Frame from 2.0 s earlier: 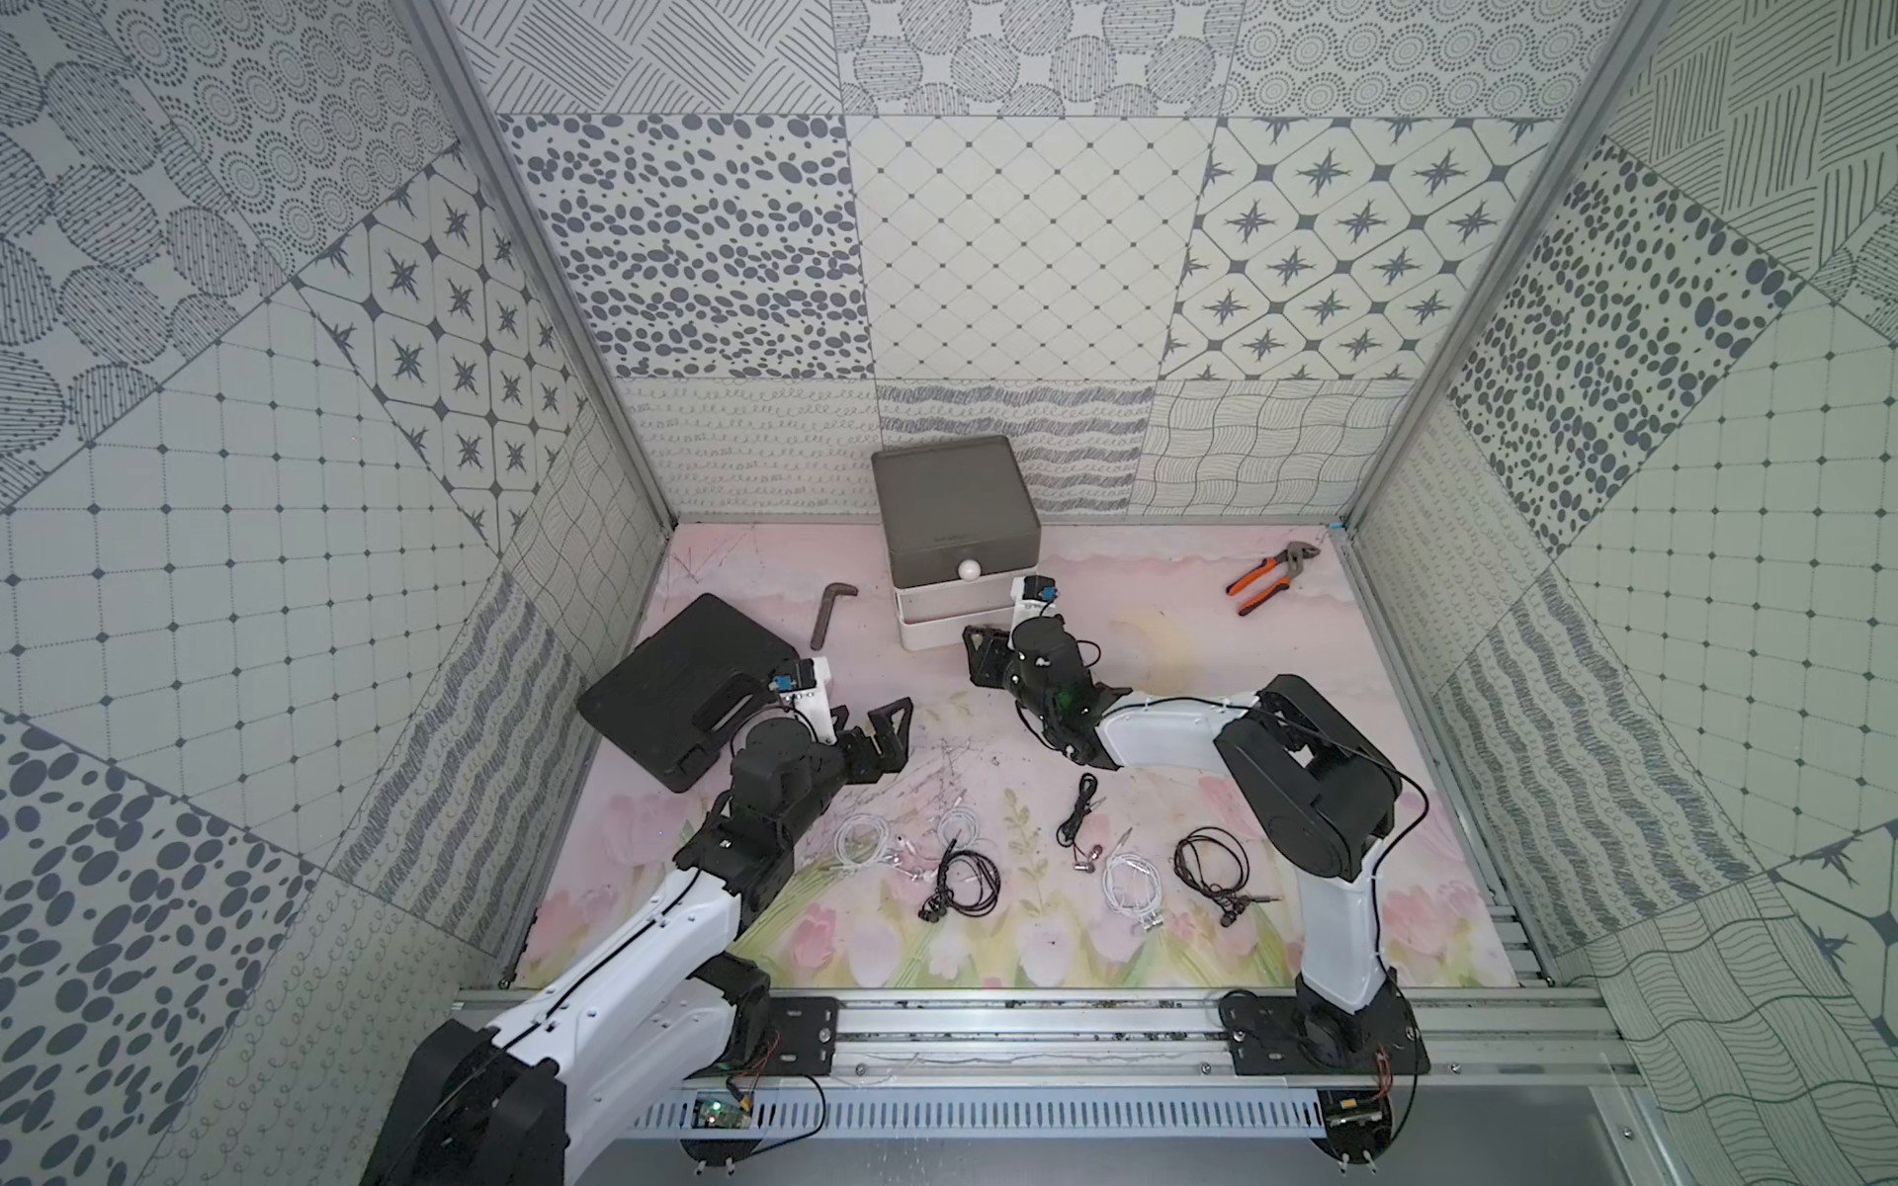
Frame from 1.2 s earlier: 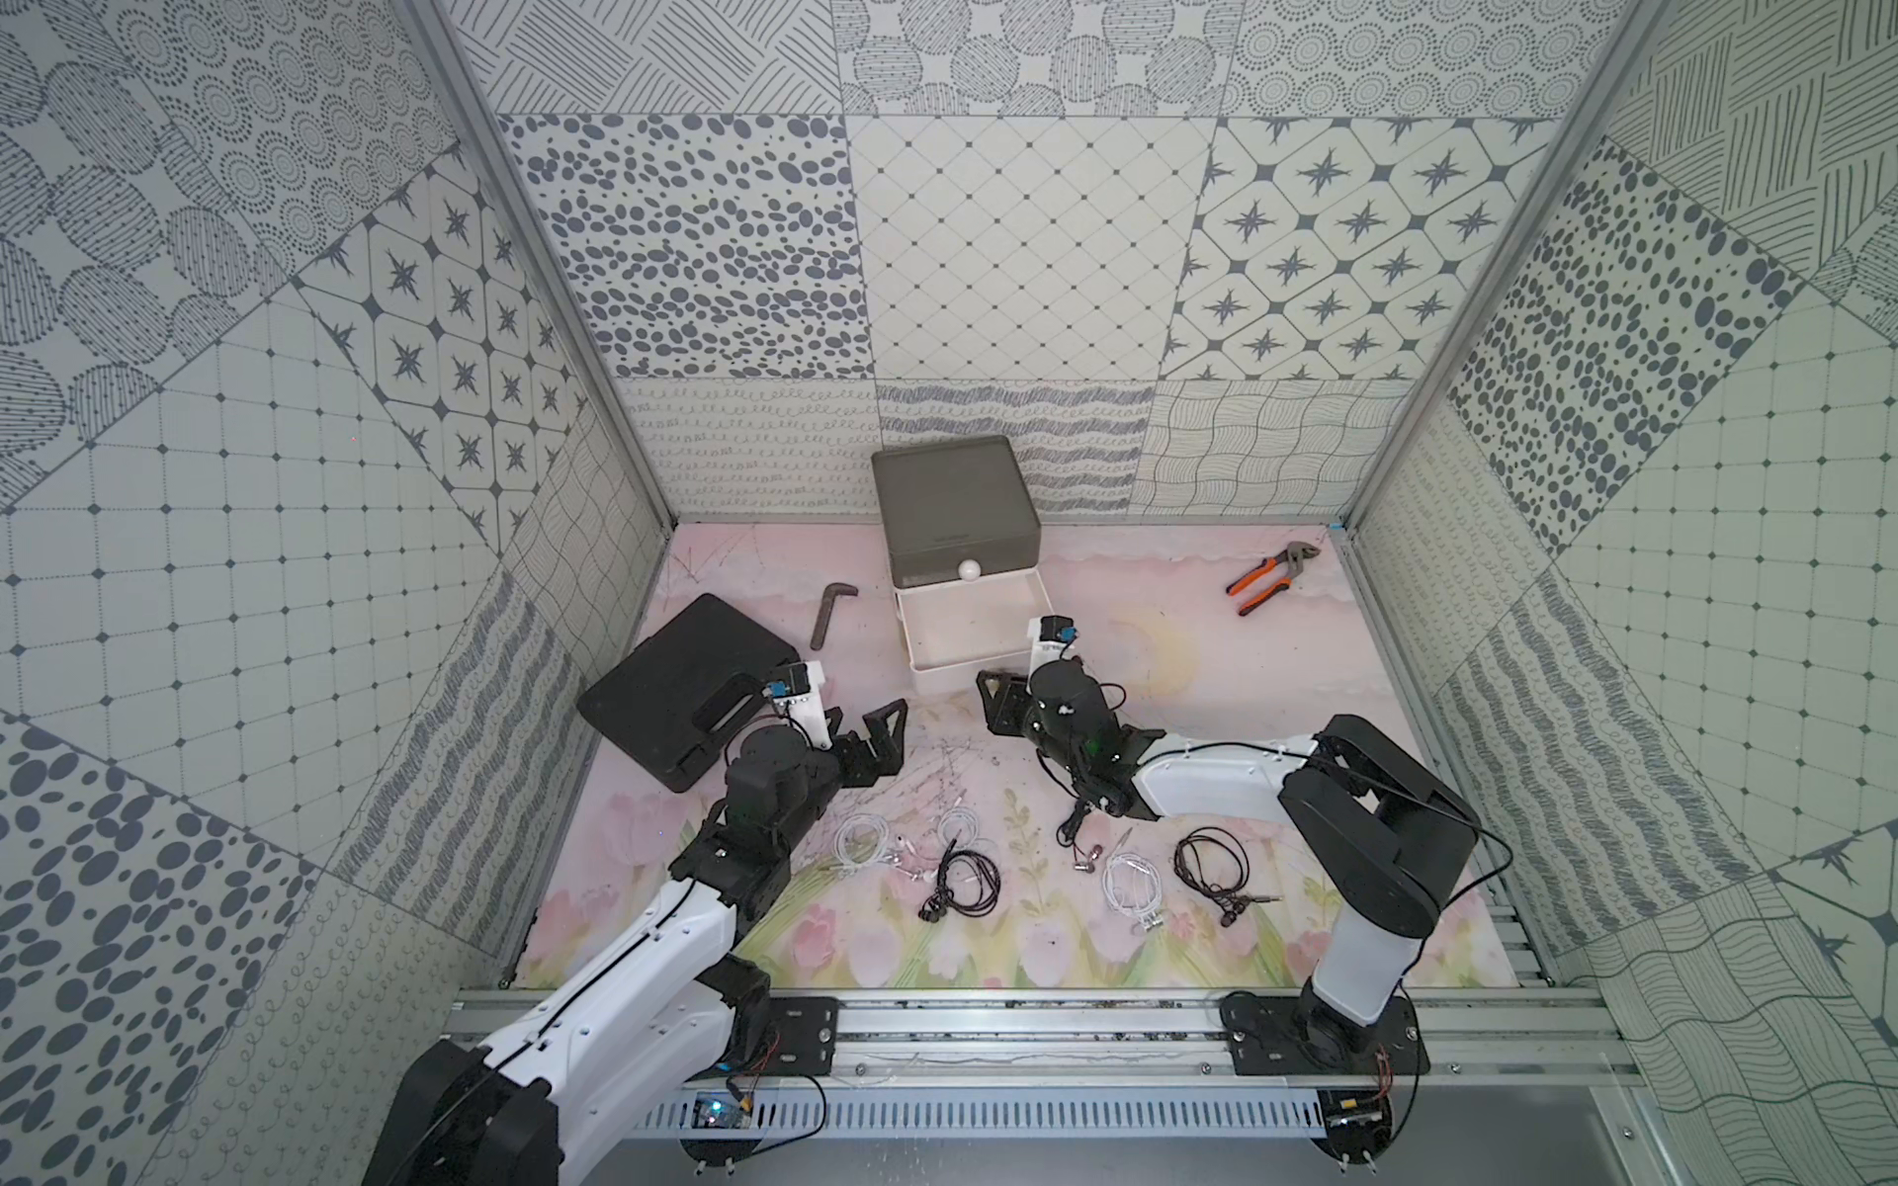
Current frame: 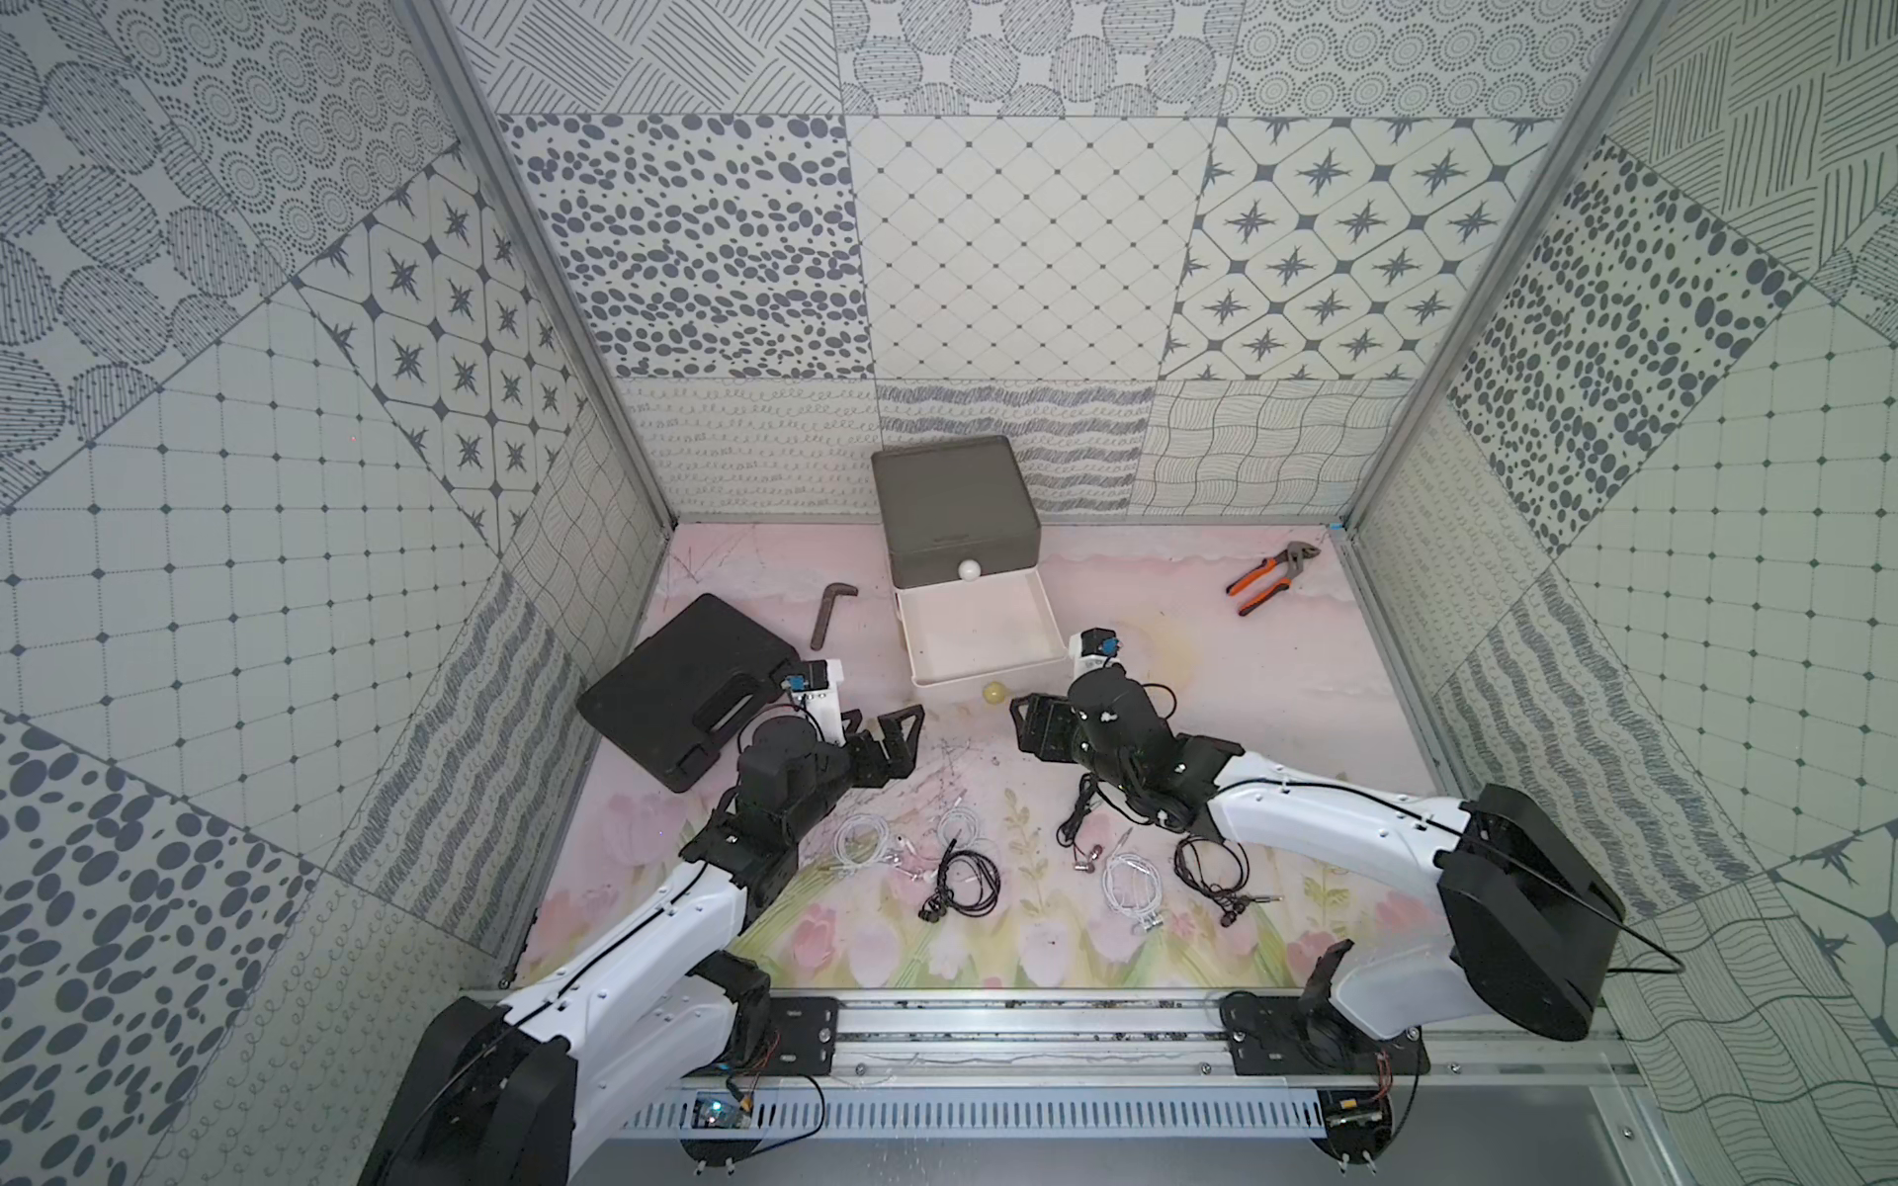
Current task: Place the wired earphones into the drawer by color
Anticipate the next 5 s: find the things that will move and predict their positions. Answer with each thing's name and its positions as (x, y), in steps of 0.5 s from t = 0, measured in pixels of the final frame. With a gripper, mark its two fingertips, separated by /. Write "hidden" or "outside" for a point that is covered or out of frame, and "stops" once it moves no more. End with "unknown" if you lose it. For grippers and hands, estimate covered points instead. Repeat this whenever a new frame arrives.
bundled black earphones: (1079, 818) (1079, 818) (1079, 818) (1079, 818) (1082, 821) (1085, 816) (1076, 757) (1056, 678) (996, 640) (953, 630) (939, 643)
robot's right gripper: (1012, 705)/(1059, 711) (1059, 772)/(1112, 775) (1052, 803)/(1101, 806) (1053, 815)/(1092, 817) (1069, 819)/(1081, 820) (1074, 816)/(1079, 816) (1077, 765)/(1082, 765) (1053, 692)/(1058, 691) (983, 635)/(988, 634) (942, 636)/(946, 634) (939, 646)/(947, 644)

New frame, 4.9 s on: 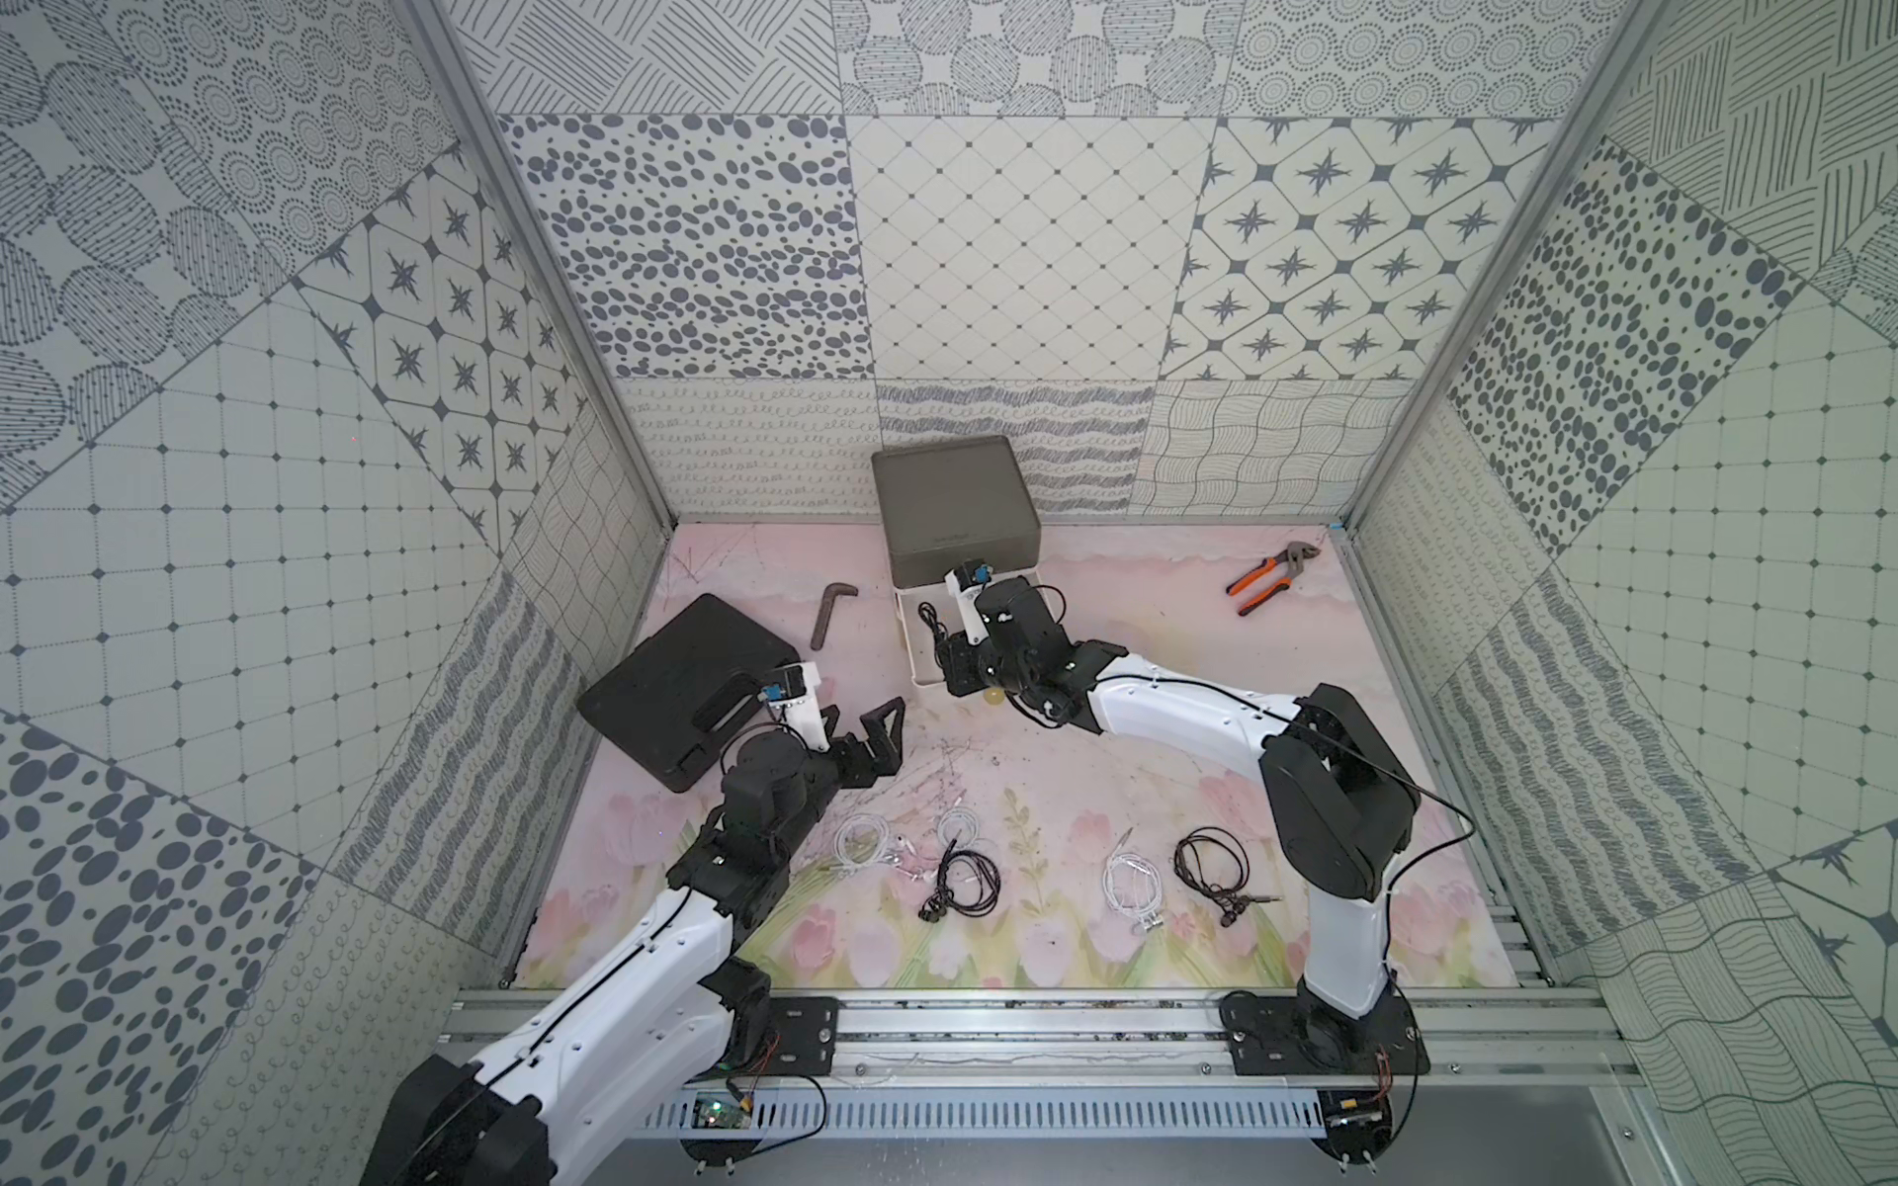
robot's left gripper: (838, 703)/(900, 702) (838, 703)/(900, 702) (847, 694)/(908, 696) (887, 754)/(943, 758) (913, 839)/(976, 851) (925, 854)/(968, 867) (929, 856)/(958, 866) (944, 857)/(955, 862) (953, 855)/(958, 857) (952, 837)/(957, 838) (950, 836)/(956, 838)
robot's right gripper: (939, 648)/(943, 647) (932, 643)/(965, 637) (1025, 641)/(1078, 639) (1091, 722)/(1150, 714) (1095, 718)/(1155, 710) (1112, 711)/(1175, 705) stops

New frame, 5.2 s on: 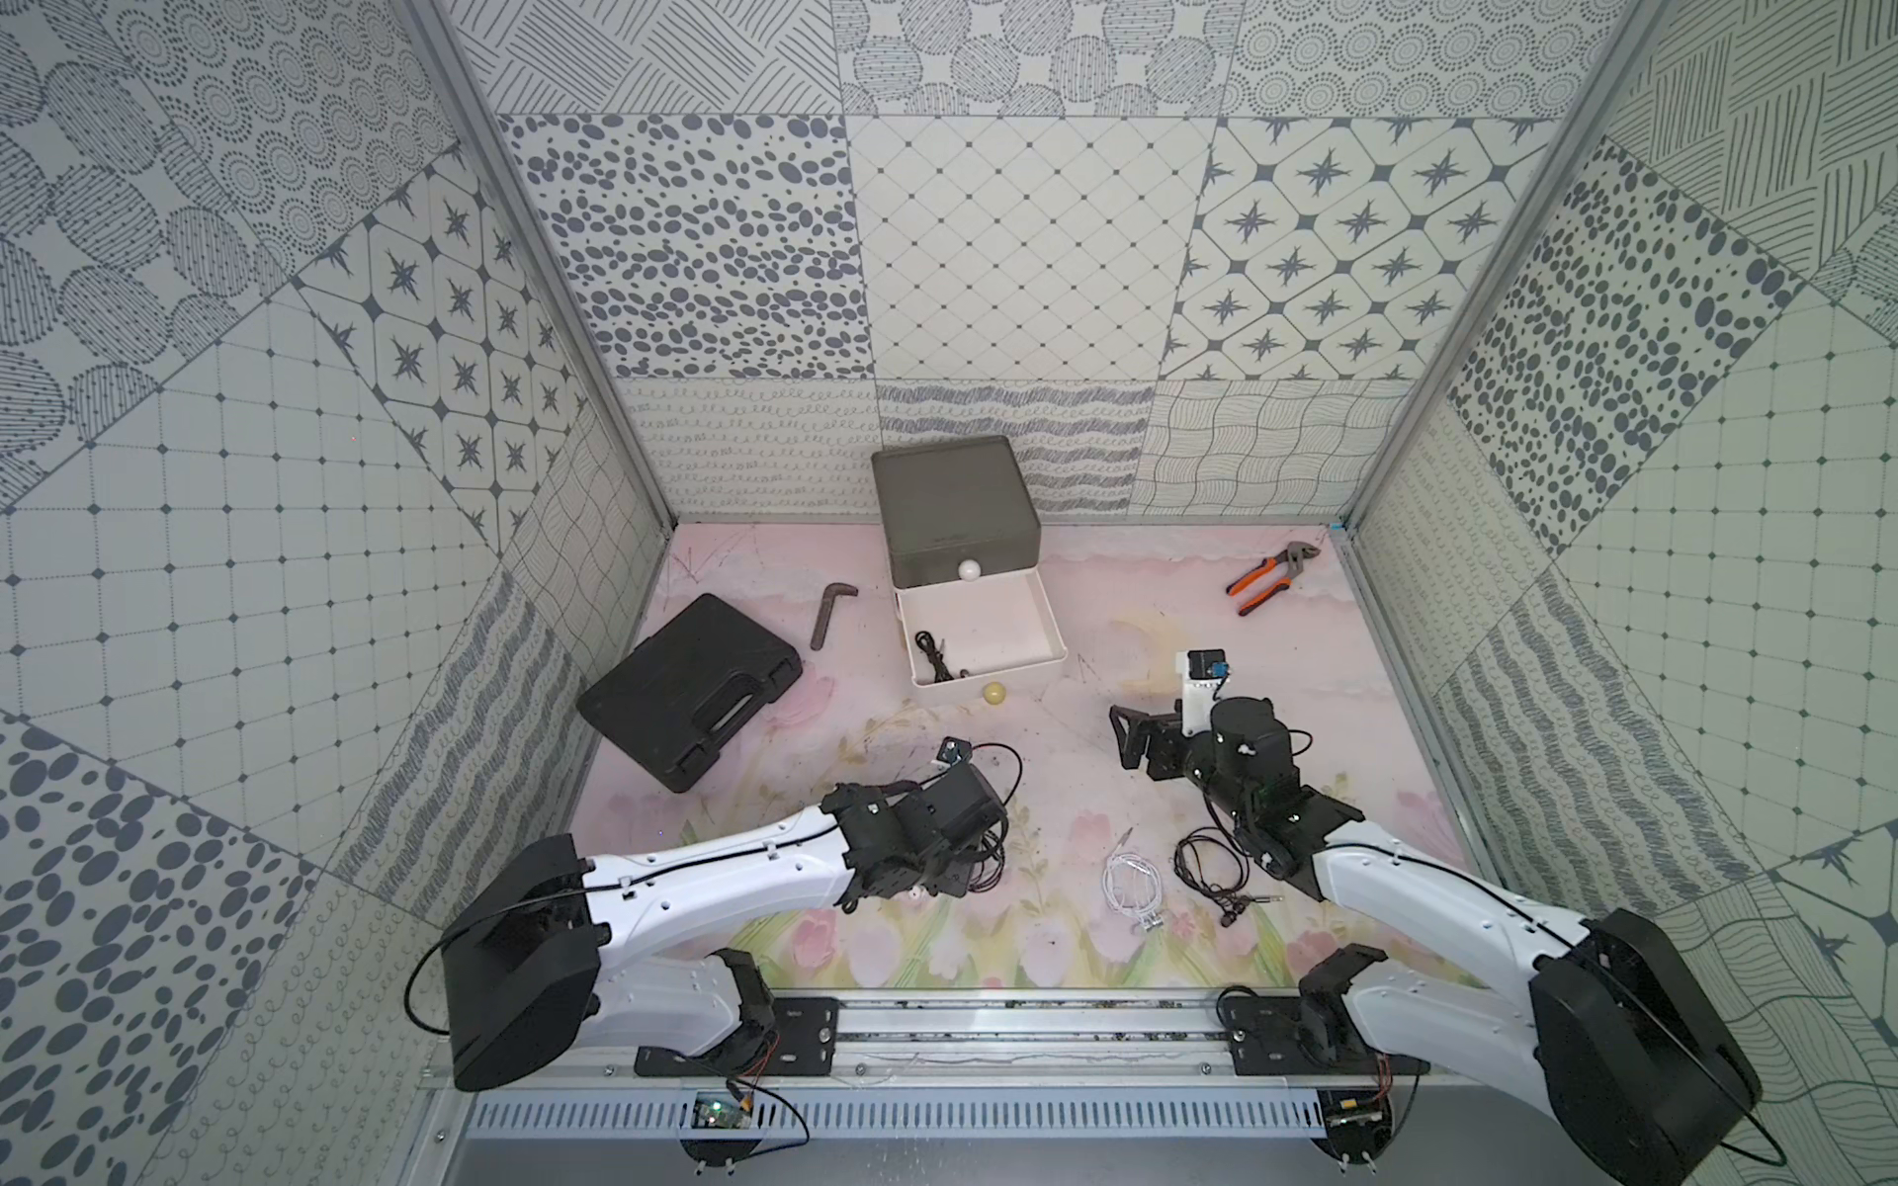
coiled black earphones: (970, 860) (979, 854) (993, 771) (983, 671) (963, 629) stops
robot's left gripper: (949, 842)/(955, 845) (962, 836)/(966, 838) (974, 760)/(979, 761) (964, 657)/(969, 658) (944, 616)/(949, 616) (946, 622)/(950, 622) (937, 615)/(964, 617) (894, 639)/(964, 642) (874, 723)/(941, 734) (875, 735)/(940, 750) (875, 735)/(940, 750)
robot's right gripper: (1111, 711)/(1174, 705) (1085, 737)/(1136, 719) (1094, 725)/(1149, 708) (1099, 721)/(1156, 705) (1100, 722)/(1157, 707) (1101, 722)/(1159, 707) (1103, 719)/(1162, 704) (1137, 718)/(1202, 721) (1152, 793)/(1216, 816) (1162, 842)/(1220, 861) (1161, 838)/(1205, 849)

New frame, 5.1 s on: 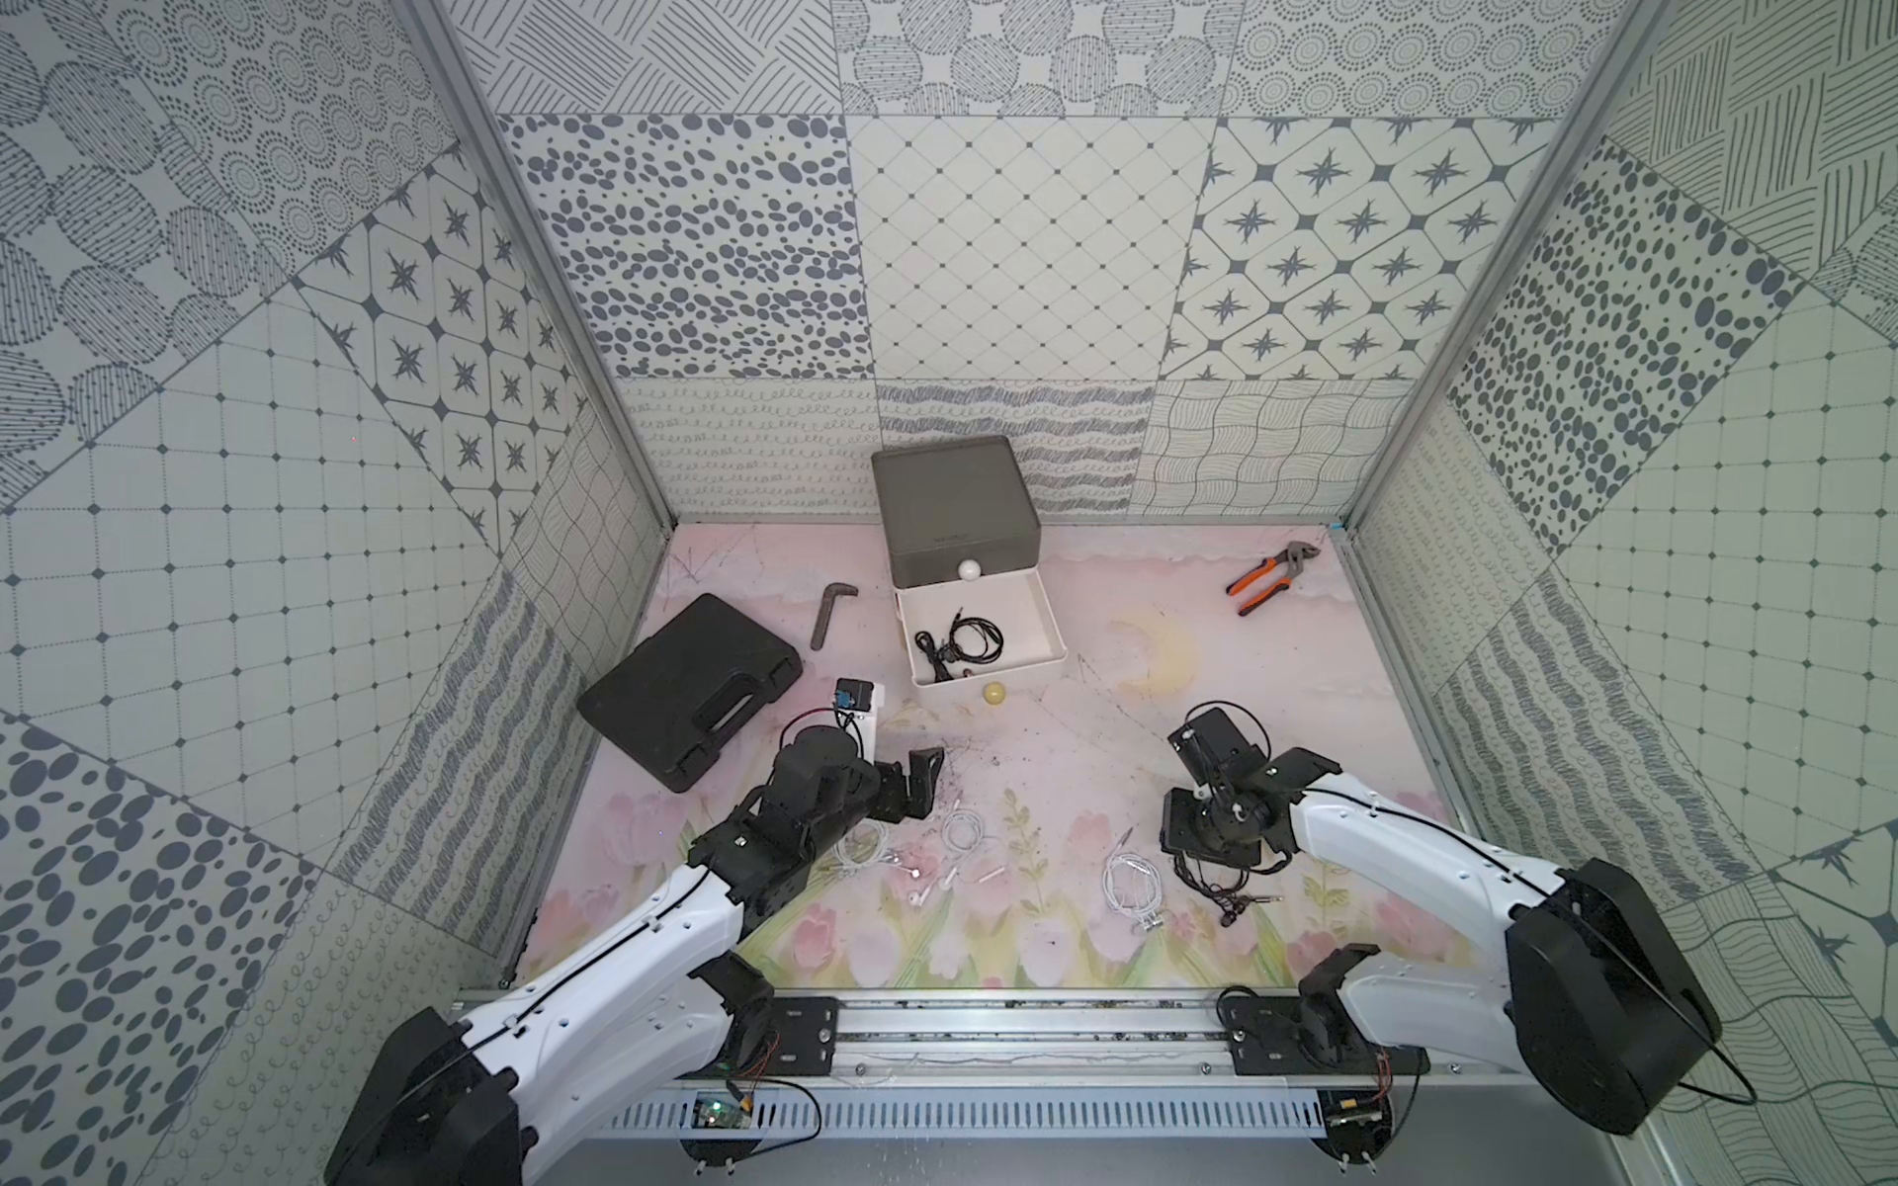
coiled black earphones: (1219, 875) (1219, 872) (1219, 869) (1213, 863) (1189, 806) (1171, 720) (1091, 654) (1021, 604) (1005, 612) (993, 629) (991, 633)
robot's right gripper: (1162, 838)/(1202, 847) (1163, 841)/(1188, 846) (1176, 844)/(1180, 844) (1176, 835)/(1179, 836) (1175, 780)/(1178, 781) (1154, 696)/(1157, 697) (1063, 606)/(1066, 606) (998, 579)/(1001, 579) (985, 596)/(988, 596) (983, 609)/(1017, 614) (1057, 640)/(1114, 640)

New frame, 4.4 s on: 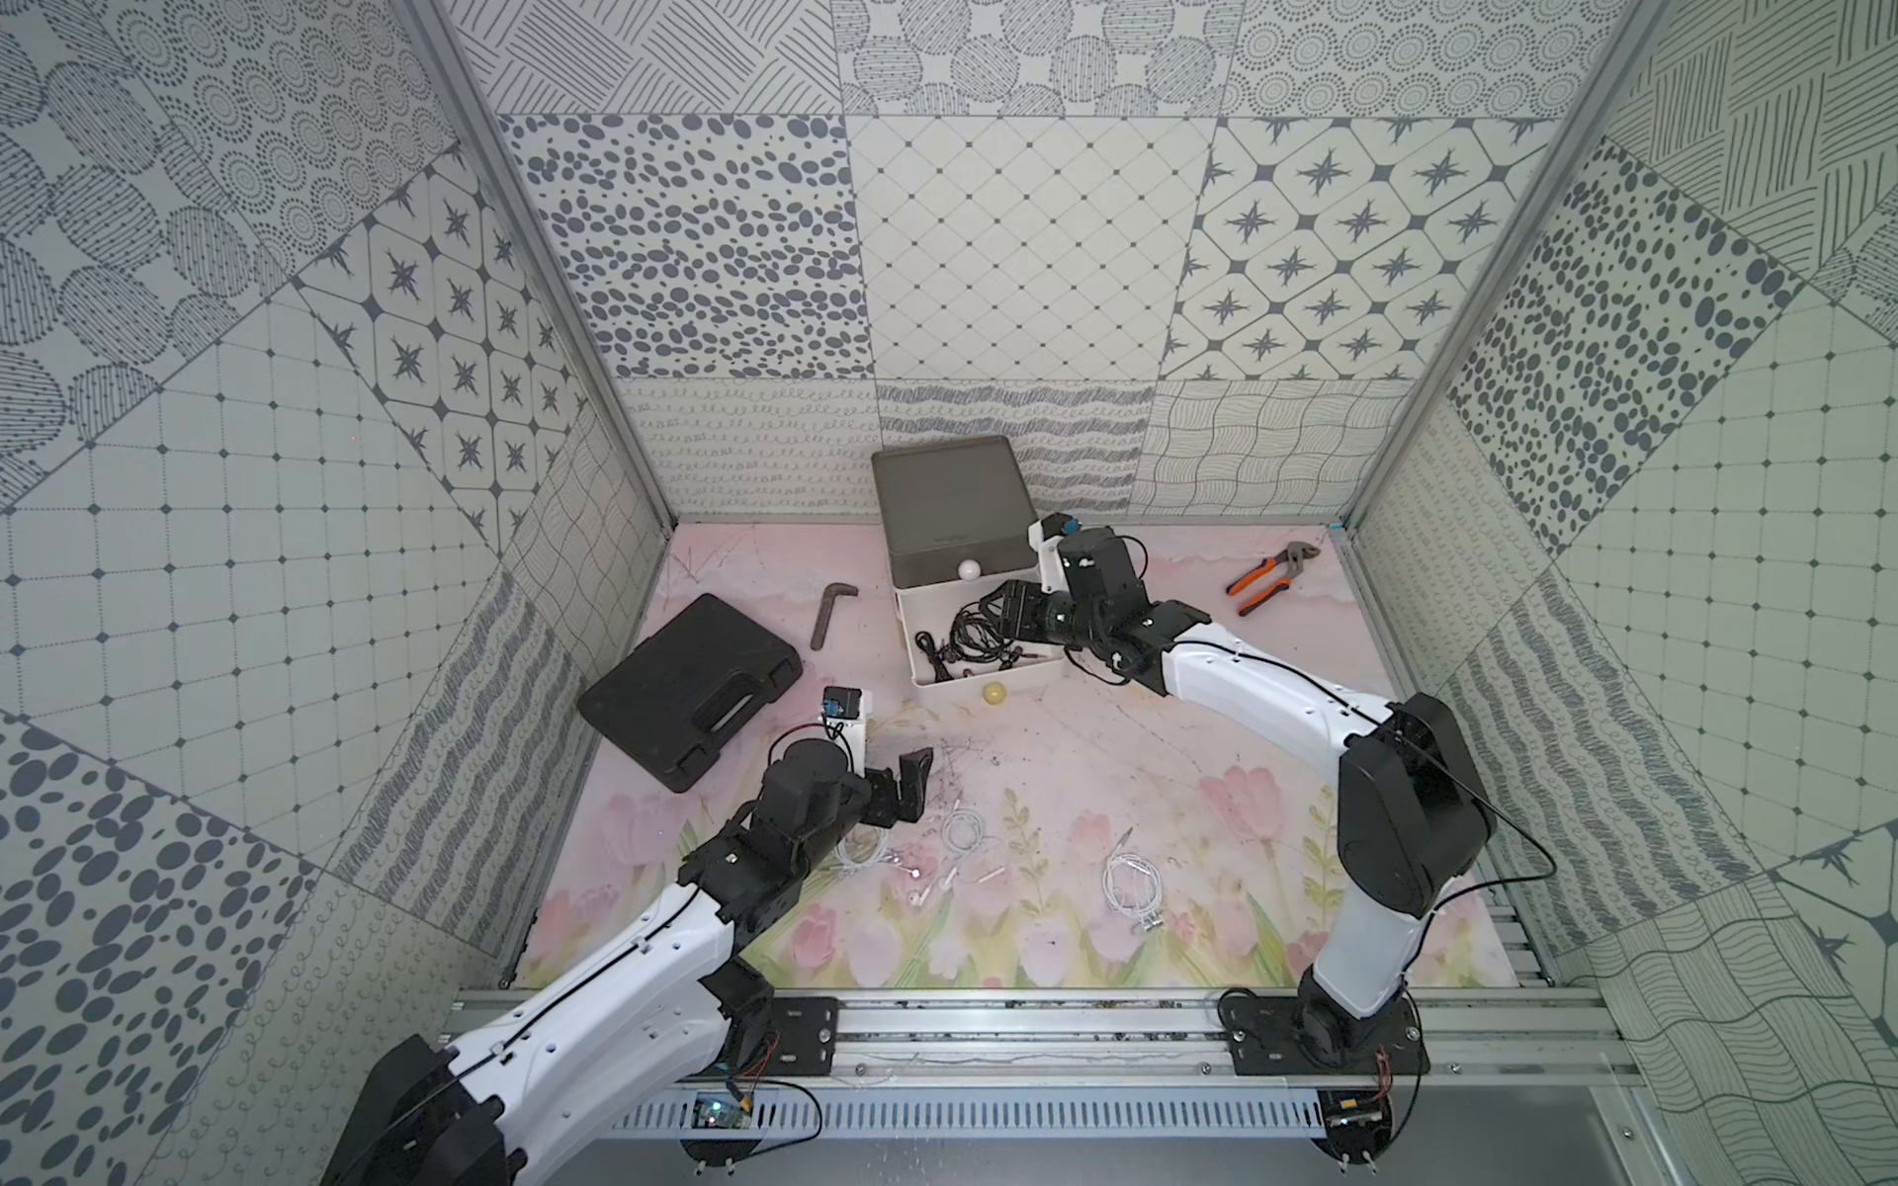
white drawer: (979, 629) (979, 629) (979, 629) (979, 629) (979, 627) (978, 617) (972, 596) (967, 581) stops
bundled black earphones: (934, 655) (934, 655) (934, 655) (934, 655) (934, 654) (933, 640) (927, 616) hidden hidden hidden hidden
robot's left gripper: (862, 736)/(929, 750) (871, 739)/(937, 754) (890, 715)/(956, 723) (901, 683)/(969, 691) (906, 674)/(973, 683) (907, 658)/(974, 666) (906, 634)/(973, 639) (895, 613)/(961, 614) (891, 601)/(954, 599) (889, 599)/(952, 597) (882, 614)/(945, 609)
robot's right gripper: (978, 605)/(1010, 610) (1047, 634)/(1103, 636) (1088, 685)/(1146, 677) (1098, 669)/(1157, 660) (1102, 666)/(1161, 658) (1103, 669)/(1162, 660) (1103, 668)/(1160, 659) (1099, 674)/(1155, 662) (1091, 683)/(1146, 666) (1082, 687)/(1135, 669) (1041, 680)/(1088, 675)

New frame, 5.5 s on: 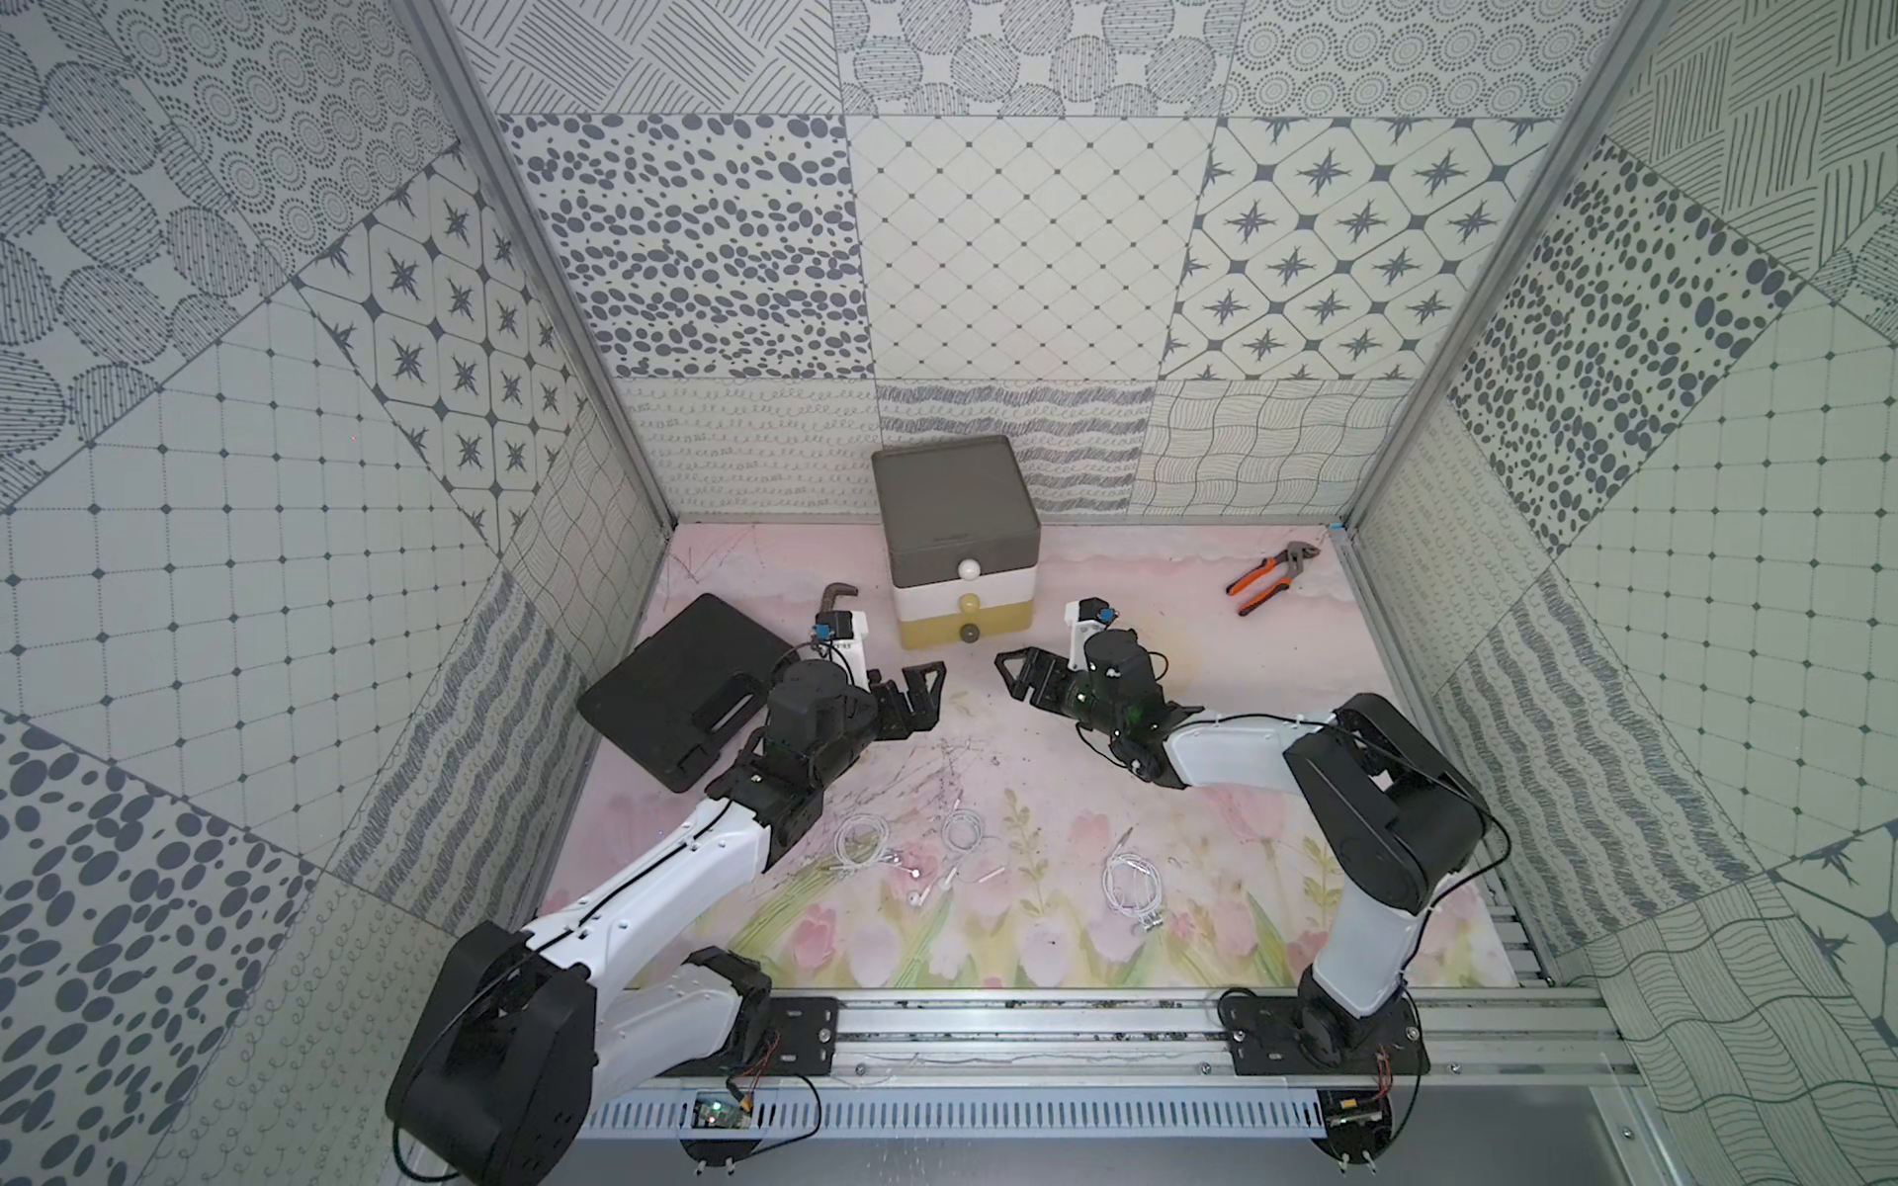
yellow drawer: (964, 596) (964, 596) (964, 596) (964, 596) (964, 596) (964, 596) (964, 605) (969, 629) (973, 649) stops
robot's left gripper: (881, 668)/(941, 667) (878, 699)/(938, 703) (871, 700)/(932, 704) stops
robot's right gripper: (995, 660)/(1033, 674) (972, 646)/(1004, 662) (961, 629)/(988, 644) (956, 626)/(978, 640) (957, 630)/(974, 640) (959, 629)/(972, 636) (959, 636)/(972, 644) (967, 667)/(981, 674) (973, 700)/(986, 706) (977, 714)/(991, 720) (982, 719)/(1010, 732)

